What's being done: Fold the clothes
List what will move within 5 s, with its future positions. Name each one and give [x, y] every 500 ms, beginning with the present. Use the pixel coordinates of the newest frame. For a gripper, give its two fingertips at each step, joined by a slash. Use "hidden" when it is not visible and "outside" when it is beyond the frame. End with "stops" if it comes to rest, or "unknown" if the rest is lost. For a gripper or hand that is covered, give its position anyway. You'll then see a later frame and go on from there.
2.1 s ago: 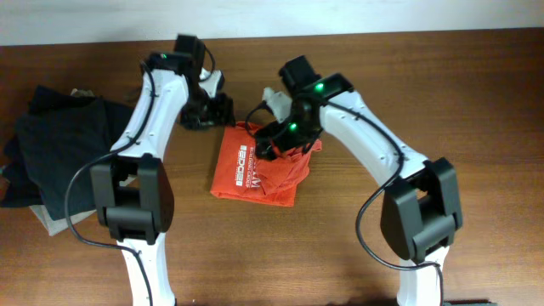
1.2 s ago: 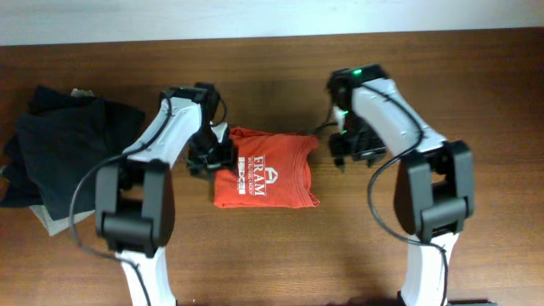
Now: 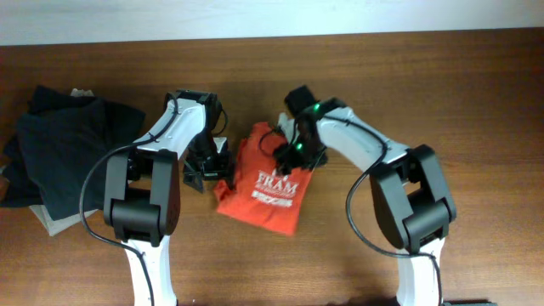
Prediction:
red printed T-shirt: [266, 179] [273, 178] [273, 178] [260, 165] [129, 133] [73, 133] [61, 143] stops
robot's left gripper: [205, 192]/[233, 190] [214, 139]/[247, 136] [250, 148]/[276, 143] [255, 136]/[256, 136] [102, 93]/[104, 93] [27, 110]/[32, 108] [1, 98]/[42, 79] [146, 145]/[188, 141] [124, 172]/[176, 176] [121, 206]/[175, 211] [121, 207]/[176, 212]
robot's right gripper: [280, 173]/[304, 167] [307, 137]/[345, 126] [328, 141]/[367, 133] [350, 140]/[391, 136] [371, 136]/[412, 136] [371, 137]/[413, 136] [368, 134]/[409, 134] [369, 120]/[408, 125] [398, 139]/[447, 139] [392, 207]/[439, 207] [390, 189]/[438, 184]

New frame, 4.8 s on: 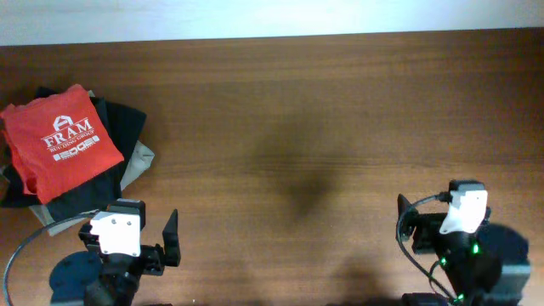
robot's left gripper: [121, 207]/[176, 212] [121, 207]/[176, 212] [122, 207]/[176, 212] [127, 220]/[179, 224] [139, 191]/[189, 199] [149, 190]/[195, 198] stops
robot's right gripper: [400, 194]/[450, 192] [378, 190]/[422, 183] stops

